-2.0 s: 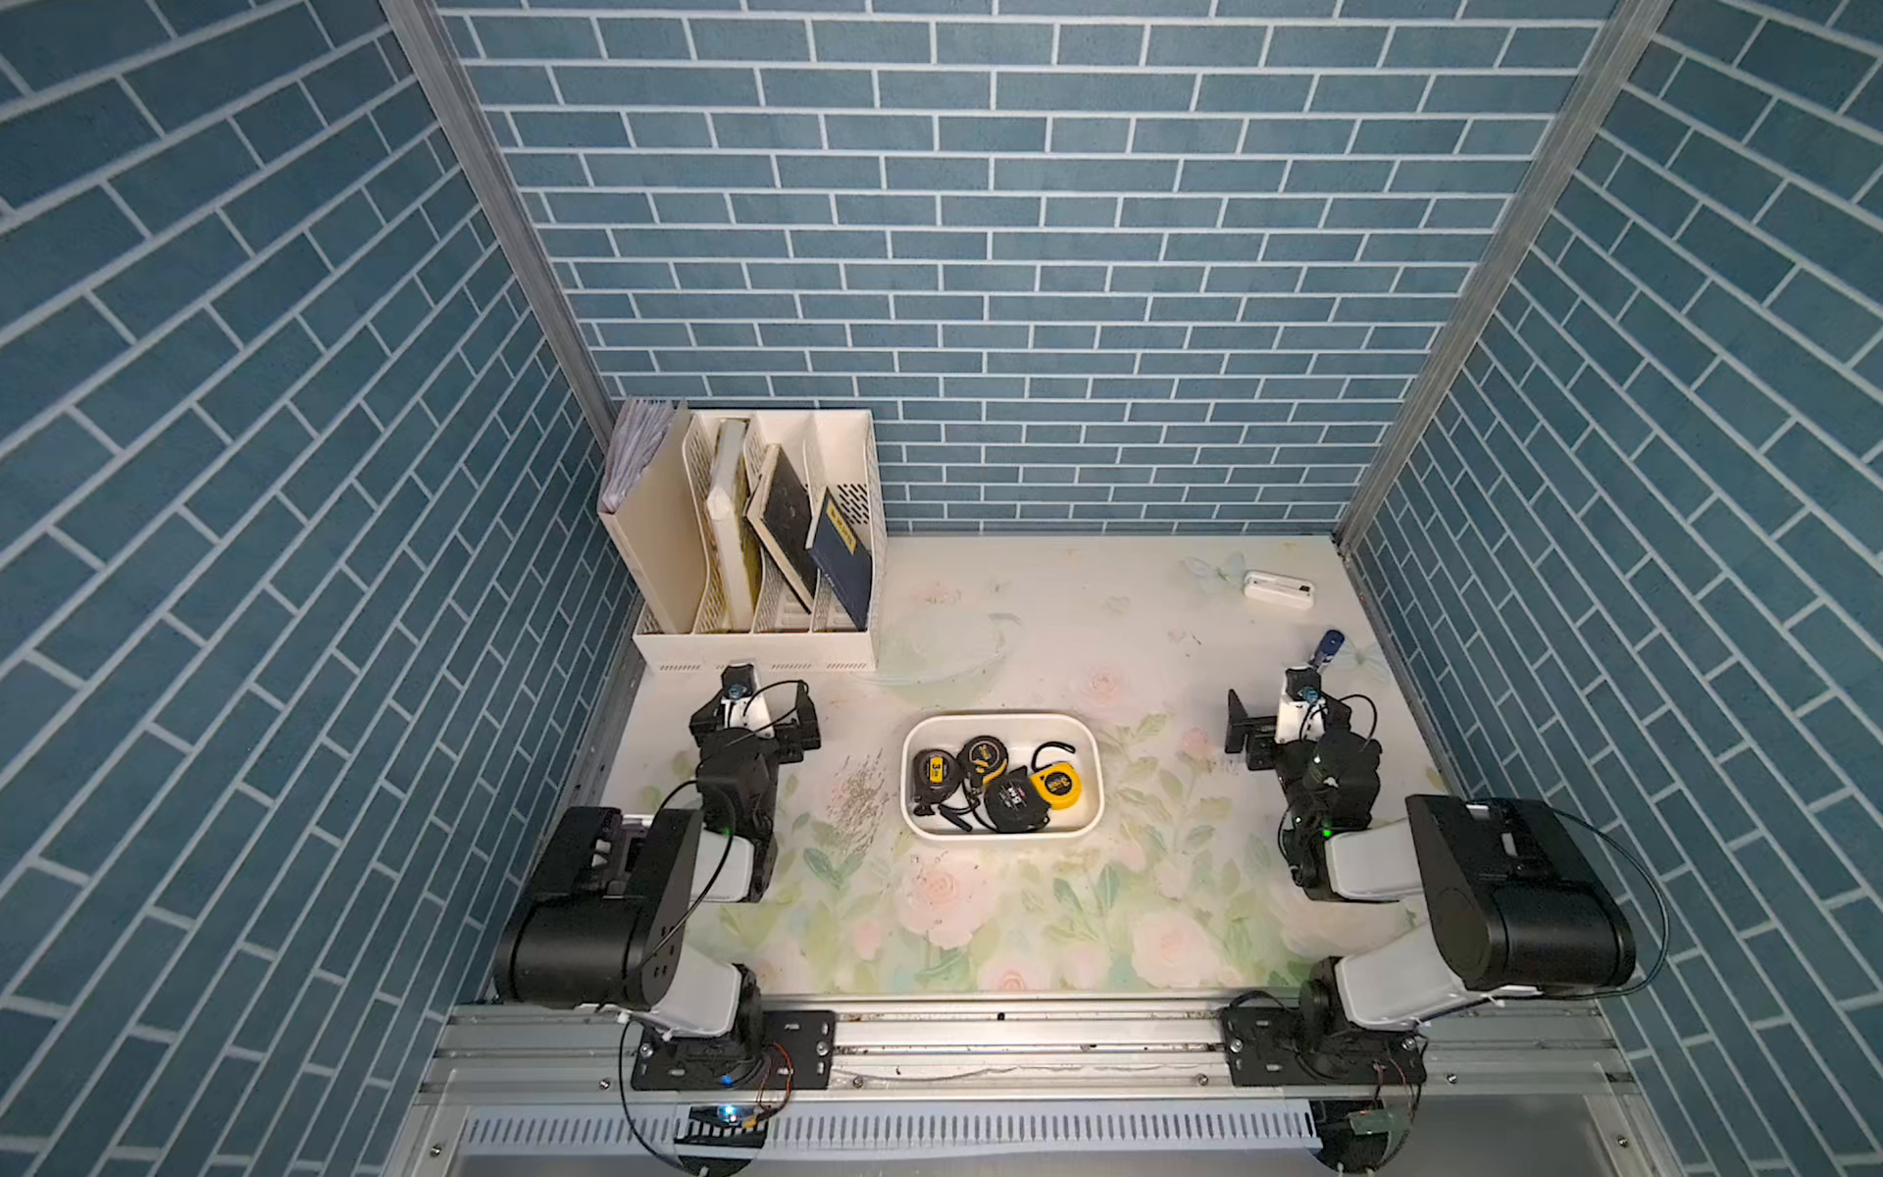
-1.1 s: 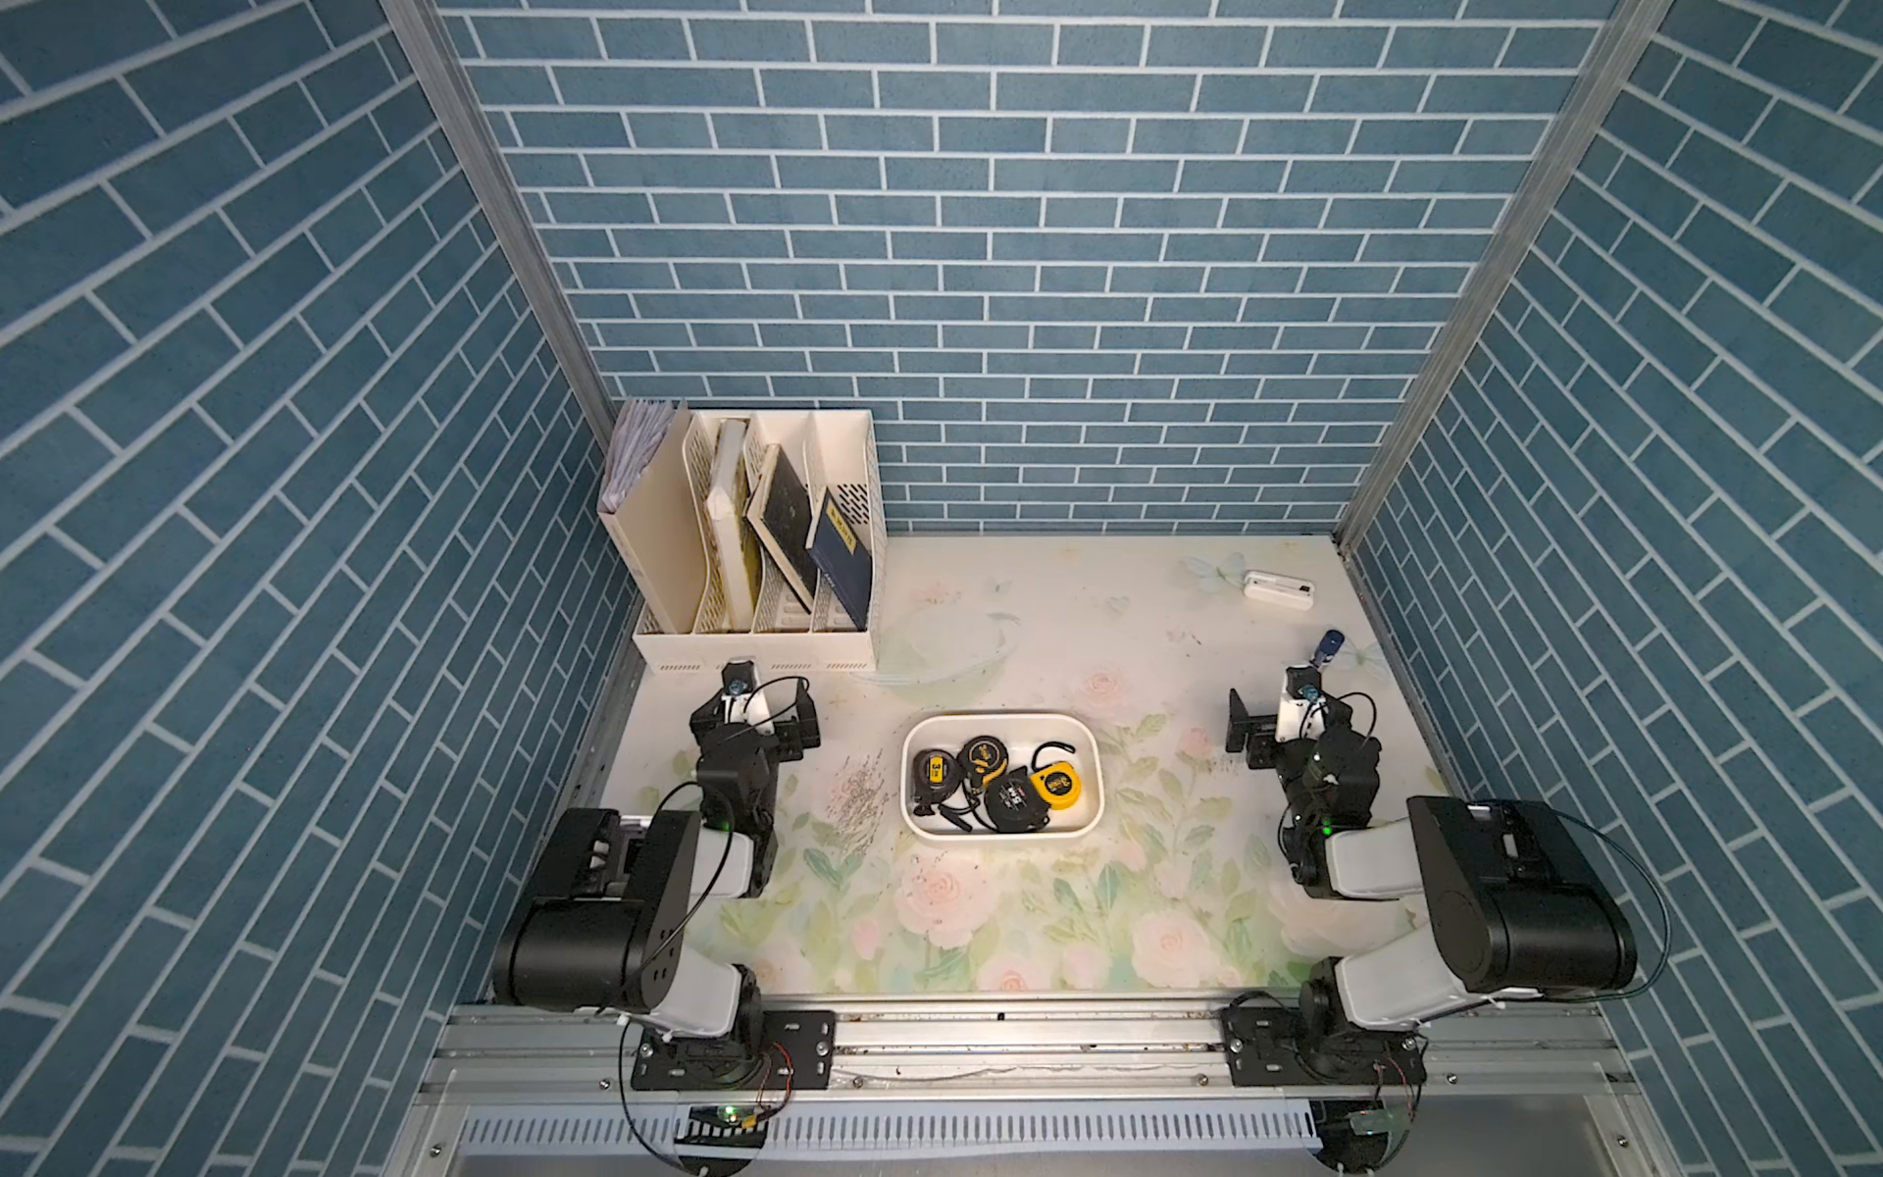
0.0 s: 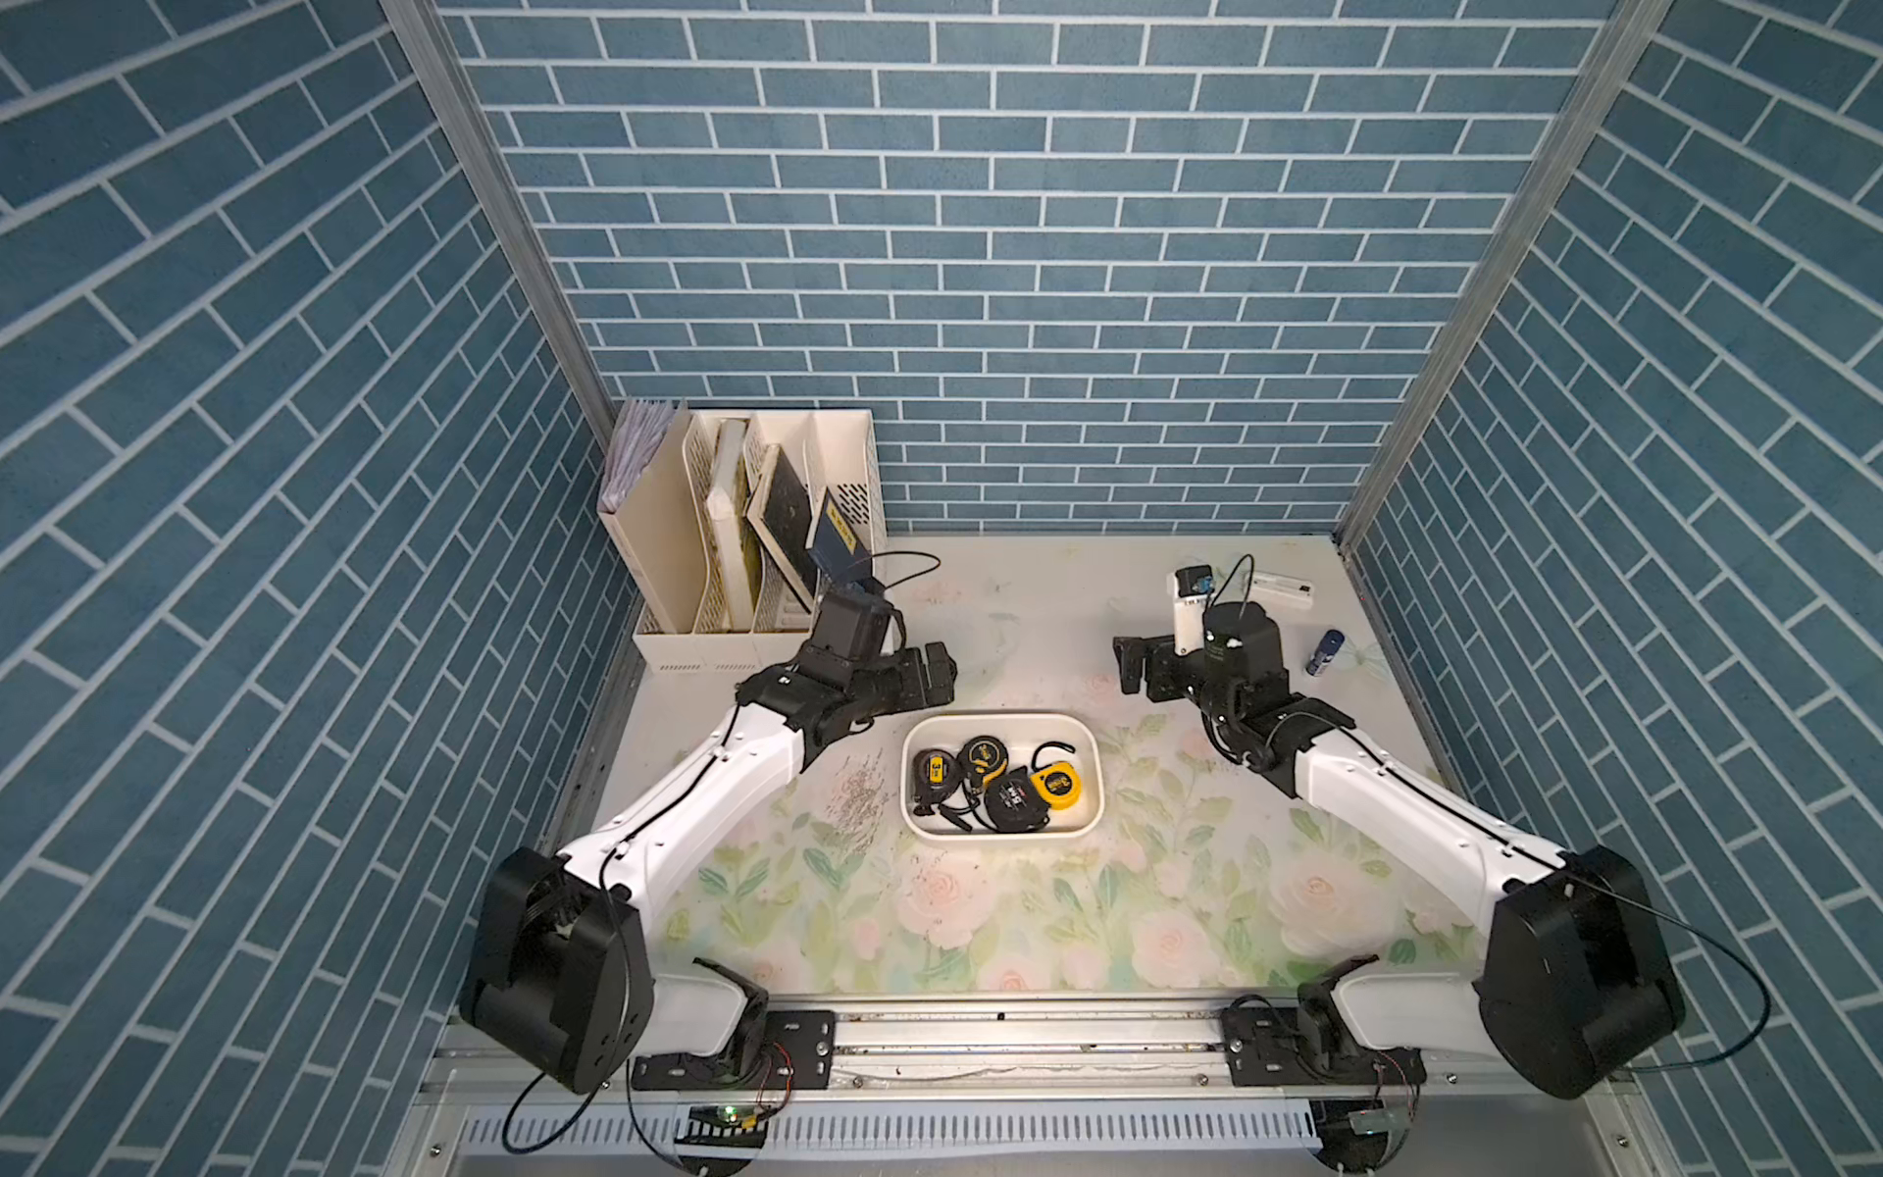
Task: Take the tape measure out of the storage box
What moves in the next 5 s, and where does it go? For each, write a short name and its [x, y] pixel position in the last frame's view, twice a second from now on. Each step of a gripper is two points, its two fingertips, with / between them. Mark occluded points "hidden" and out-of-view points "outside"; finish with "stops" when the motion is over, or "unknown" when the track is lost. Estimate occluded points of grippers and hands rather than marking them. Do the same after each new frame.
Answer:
black and yellow tape measure: [983, 762] hidden [983, 762] [983, 762] [983, 767] [983, 767] [986, 765] [986, 765] hidden [1059, 674] [1062, 669]
robot's left gripper: [887, 682]/[955, 669] [964, 757]/[1033, 750] [964, 720]/[1032, 726] [947, 737]/[1009, 744] [953, 751]/[1014, 760] [956, 752]/[1008, 761] [953, 758]/[1008, 770] [954, 759]/[1002, 769] [967, 700]/[1019, 703] [1039, 686]/[1081, 666] [1049, 685]/[1084, 655]
robot's right gripper: [1113, 642]/[1183, 633] [1135, 660]/[1213, 655] [1164, 681]/[1245, 678] [1169, 682]/[1250, 681] [1169, 684]/[1251, 684] [1170, 687]/[1251, 686] [1170, 687]/[1251, 687] [1168, 688]/[1248, 689] [1157, 703]/[1232, 701] [1110, 717]/[1170, 701] [1059, 719]/[1114, 692]

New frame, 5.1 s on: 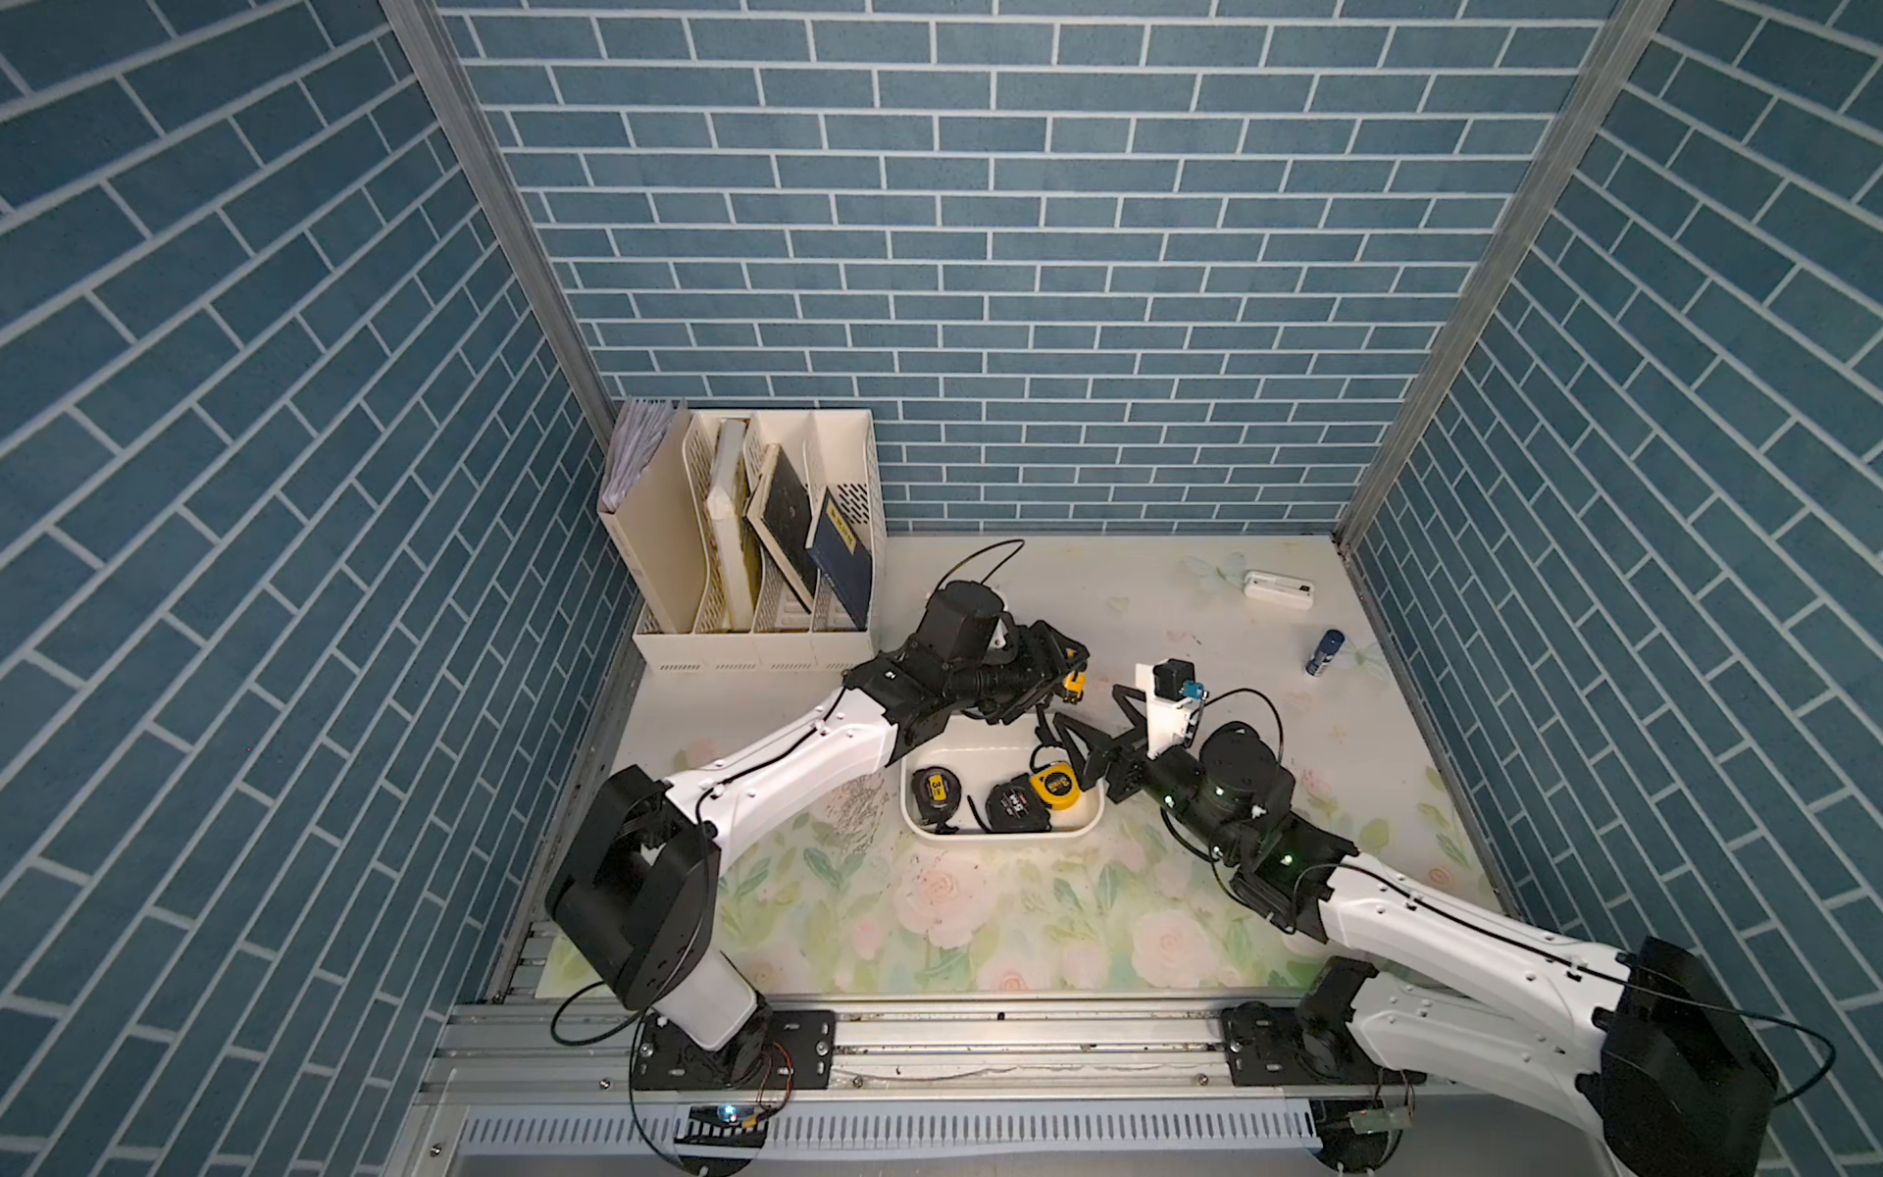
black and yellow tape measure: [1062, 668] [1054, 673] [1056, 668] [1062, 665] [1062, 665] [1080, 662] [1139, 668] [1200, 692] [1213, 717] stops
robot's left gripper: [1050, 684]/[1085, 653] [1044, 696]/[1076, 662] [1050, 694]/[1078, 659] [1056, 689]/[1083, 653] [1055, 686]/[1081, 650] [1071, 682]/[1099, 651] [1050, 674]/[1095, 636] [995, 676]/[1061, 656] [982, 712]/[1051, 700] [981, 740]/[1048, 738] [972, 745]/[1041, 748]
robot's right gripper: [1055, 718]/[1110, 692] [1035, 688]/[1092, 667] [1041, 674]/[1085, 660] [1039, 670]/[1071, 659] [1045, 667]/[1066, 661] [1066, 667]/[1089, 661] [1120, 665]/[1146, 663] [1208, 681]/[1232, 692] [1210, 710]/[1228, 724] [1197, 712]/[1213, 728] [1205, 724]/[1224, 745]

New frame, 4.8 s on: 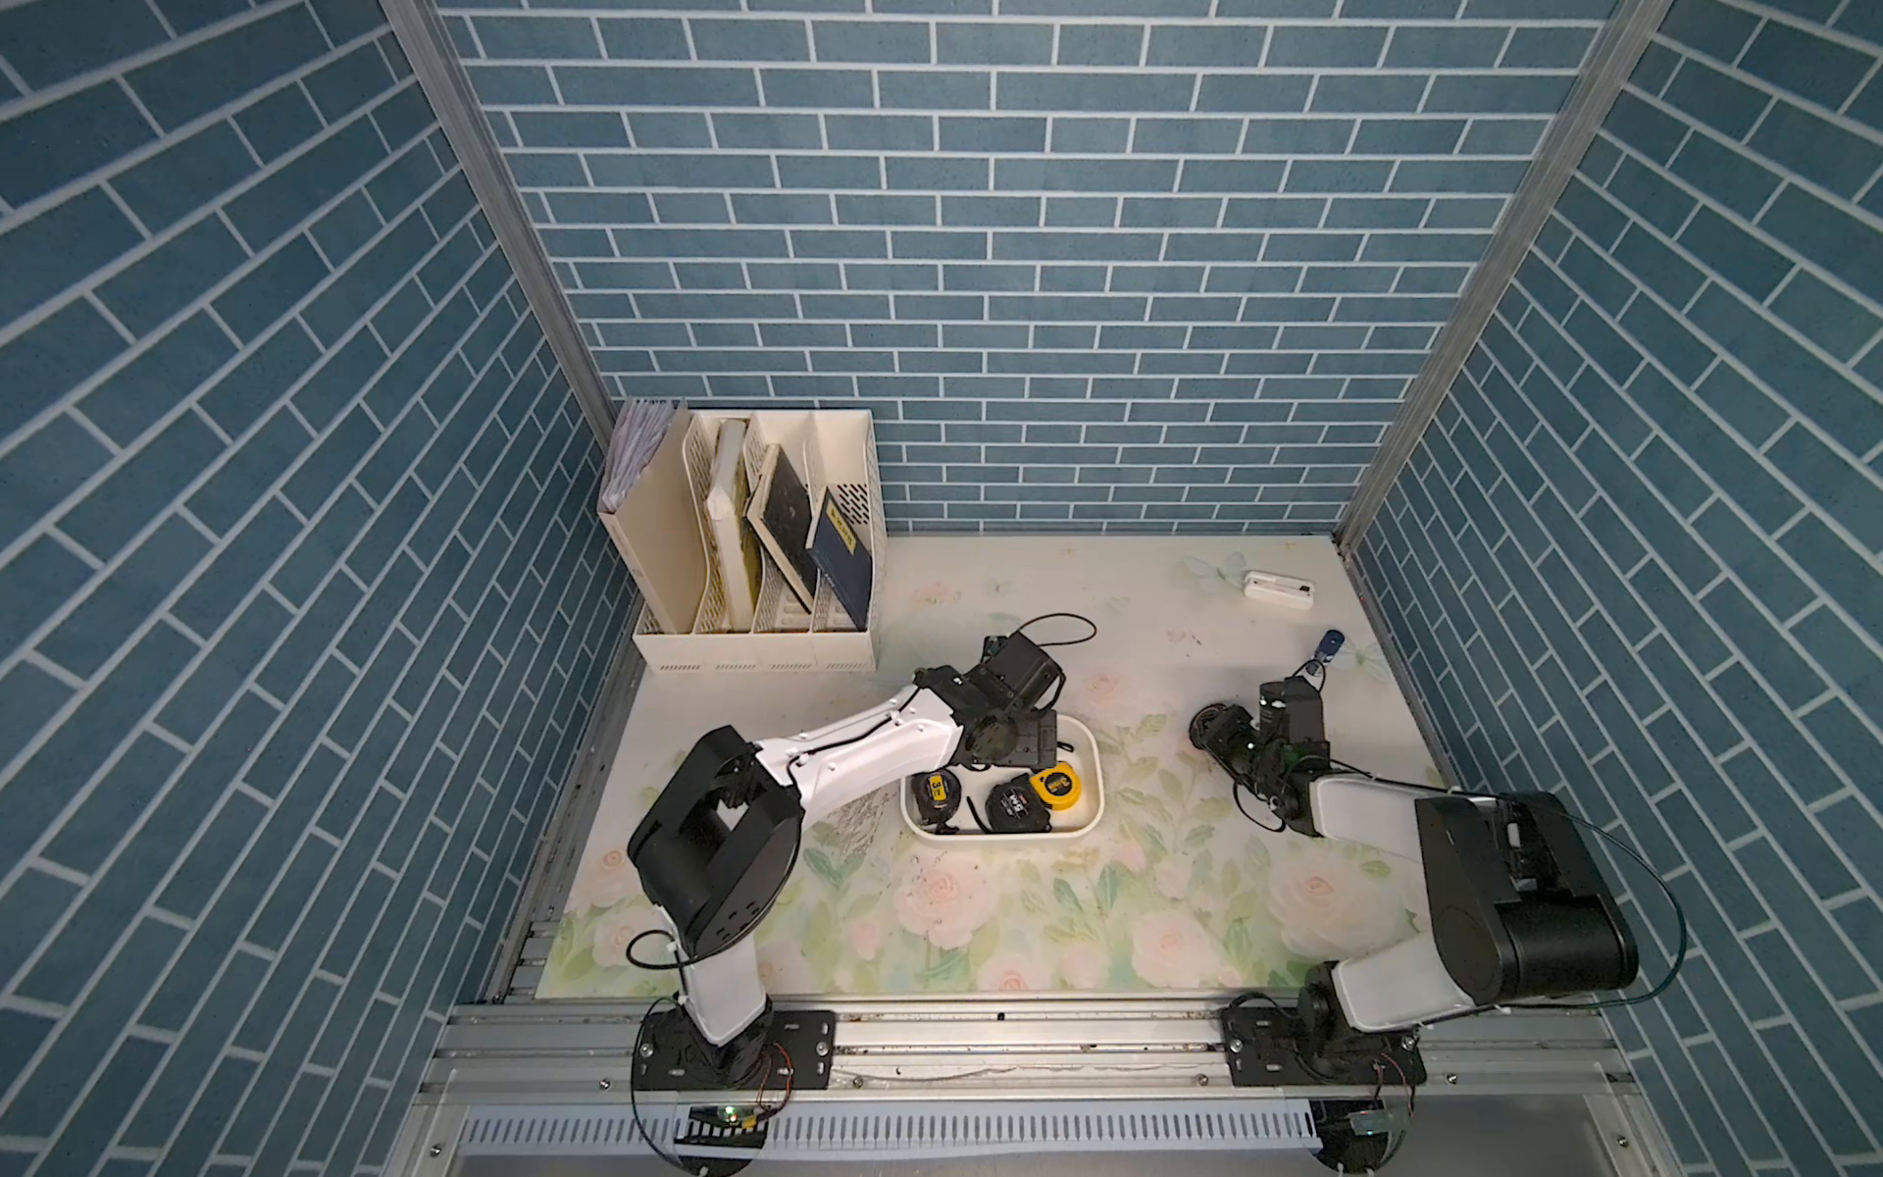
black tape measure: [1015, 803] [1015, 803] [1015, 803] [1015, 803] [1015, 803] [1015, 803] [1015, 803] [1015, 803] [1012, 803] [1027, 757] [1032, 687]
robot's left gripper: [974, 743]/[1043, 745] [971, 748]/[1042, 754] [974, 753]/[1047, 768] [975, 777]/[1047, 799] [980, 787]/[1047, 817] [985, 788]/[1050, 818] [975, 782]/[1044, 815] [978, 787]/[1045, 818] [973, 790]/[1031, 816] [977, 751]/[1038, 774] [997, 686]/[1061, 683]
robot's right gripper: [1201, 720]/[1216, 737] [1202, 716]/[1244, 762] [1235, 695]/[1283, 746] [1242, 702]/[1298, 749] [1237, 708]/[1294, 755] [1236, 707]/[1292, 754] [1232, 707]/[1288, 754] [1232, 706]/[1288, 752] [1230, 705]/[1285, 751] [1222, 703]/[1275, 747] [1182, 689]/[1233, 712]

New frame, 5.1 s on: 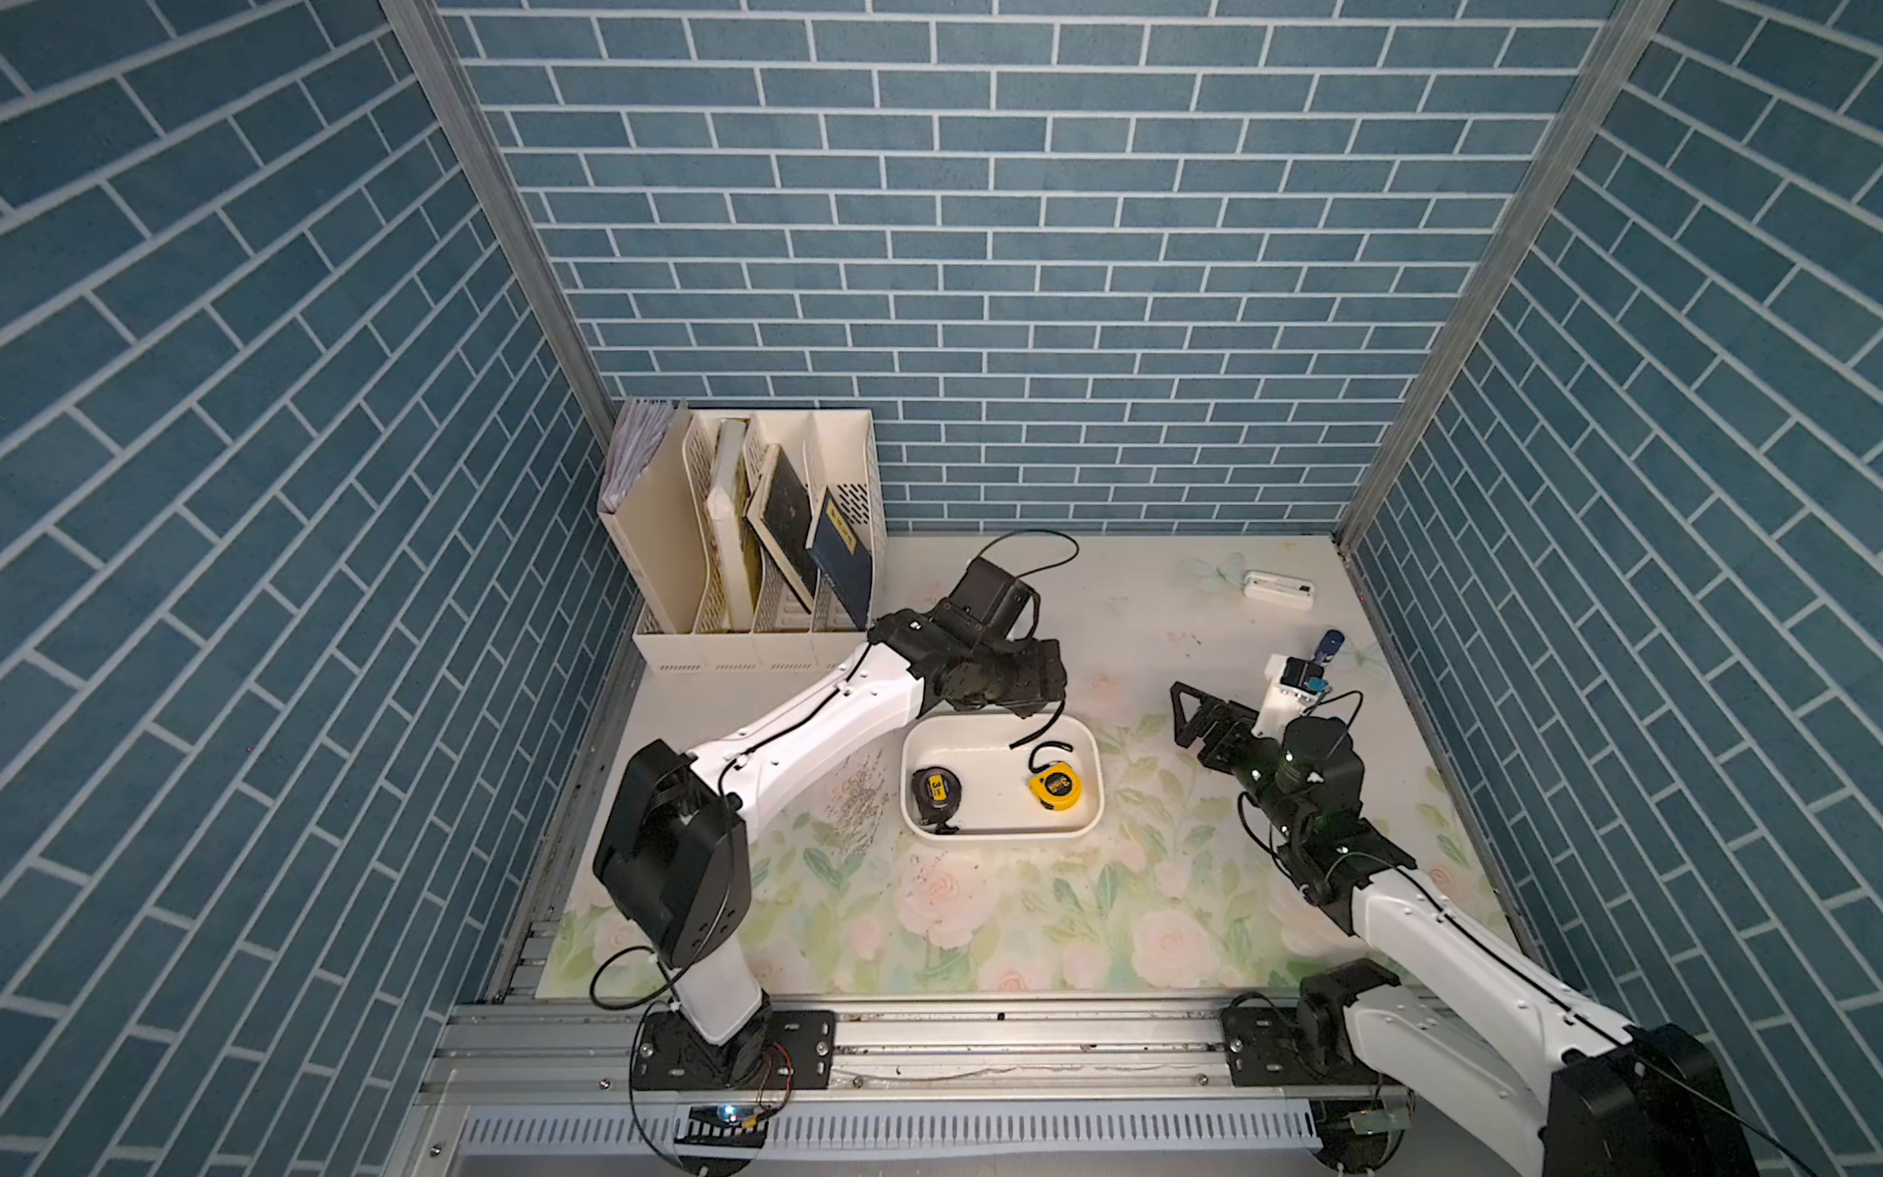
black tape measure: [1033, 677] [1072, 644] [1089, 639] [1086, 643] [1088, 646] [1101, 648] [1124, 650] [1172, 676] [1152, 690] [1159, 707] [1159, 710]
robot's left gripper: [1003, 687]/[1066, 680] [1057, 656]/[1109, 628] [1065, 667]/[1112, 633] [1066, 680]/[1110, 644] [1073, 674]/[1116, 637] [1071, 671]/[1114, 634] [1064, 659]/[1114, 621] [1014, 678]/[1079, 663] [990, 715]/[1060, 718] [986, 729]/[1057, 738] [986, 725]/[1057, 734]
robot's right gripper: [1173, 687]/[1224, 705] [1117, 696]/[1162, 691] [1080, 681]/[1123, 669] [1059, 668]/[1101, 658] [1060, 655]/[1087, 649] [1061, 651]/[1086, 646] [1092, 641]/[1120, 639] [1149, 675]/[1177, 685] [1132, 679]/[1158, 692] [1138, 700]/[1163, 716] [1134, 699]/[1172, 727]

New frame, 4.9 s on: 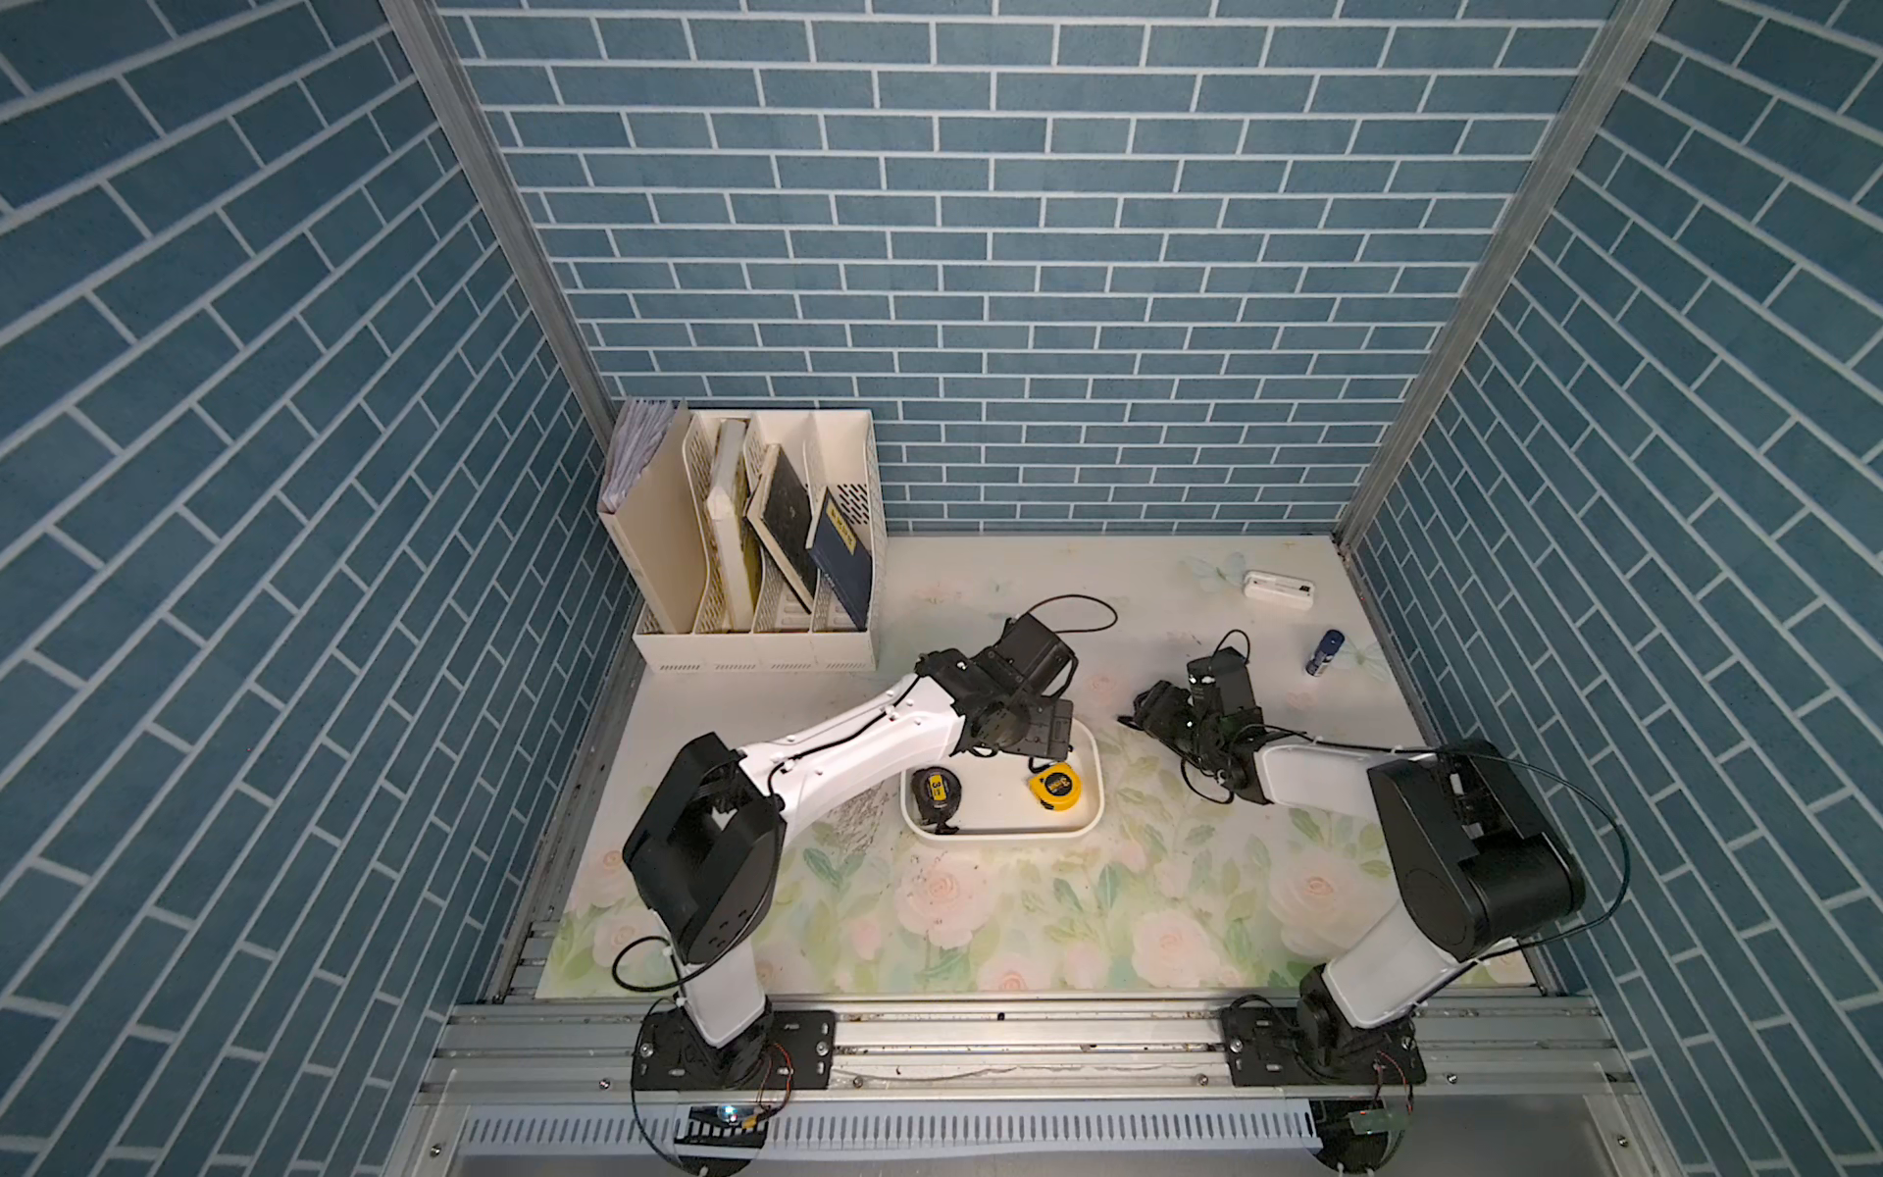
robot's left gripper: [986, 725]/[1057, 734] [986, 716]/[1061, 729] [987, 719]/[1061, 733] [1000, 756]/[1070, 775] [1011, 775]/[1080, 800] [1010, 787]/[1076, 816] [1021, 782]/[1076, 809] [1019, 769]/[1067, 802] [1032, 772]/[1063, 799] [1031, 768]/[1062, 793] [1011, 714]/[1048, 732]
robot's right gripper: [1135, 700]/[1169, 725] [1131, 693]/[1181, 732] [1144, 700]/[1195, 740] [1170, 670]/[1221, 710] [1172, 680]/[1227, 719] [1177, 677]/[1233, 716] [1177, 676]/[1233, 715] [1173, 679]/[1228, 718] stops

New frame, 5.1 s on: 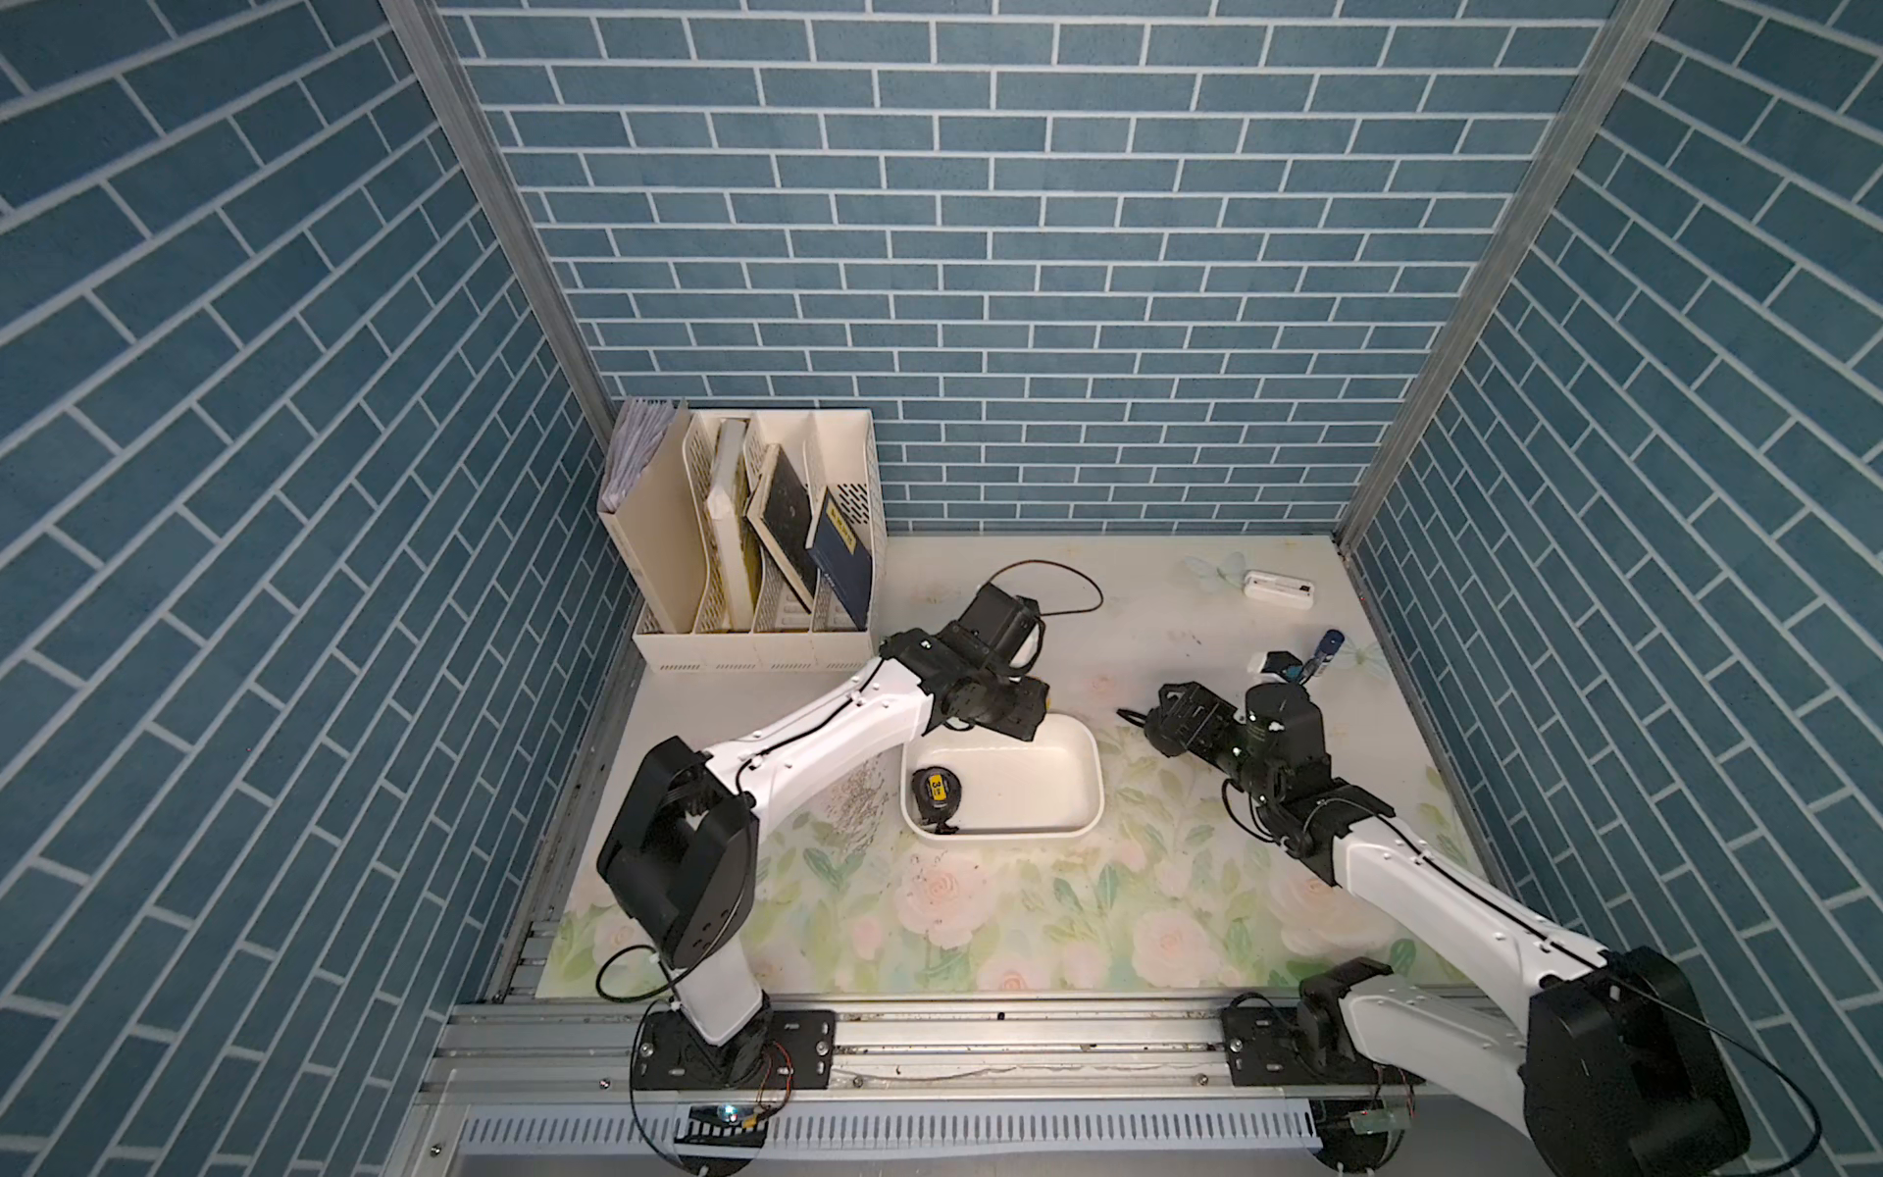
robot's left gripper: [1004, 703]/[1042, 716] [1041, 677]/[1049, 675] [1023, 706]/[1027, 705] [981, 748]/[1035, 748] [989, 794]/[1047, 801] [1002, 800]/[1059, 812] [991, 801]/[1045, 815] [1028, 794]/[1032, 795] [1004, 770]/[1043, 780] [1000, 788]/[1050, 798] [1010, 784]/[1061, 795]
robot's right gripper: [1163, 689]/[1215, 723] [1095, 717]/[1145, 716] [1074, 712]/[1124, 707] [1083, 694]/[1136, 691] [1084, 671]/[1140, 669] [1102, 672]/[1157, 673] [1109, 673]/[1163, 673] [1115, 671]/[1170, 671] [1115, 672]/[1170, 673] [1120, 680]/[1181, 688] [1115, 624]/[1179, 635]

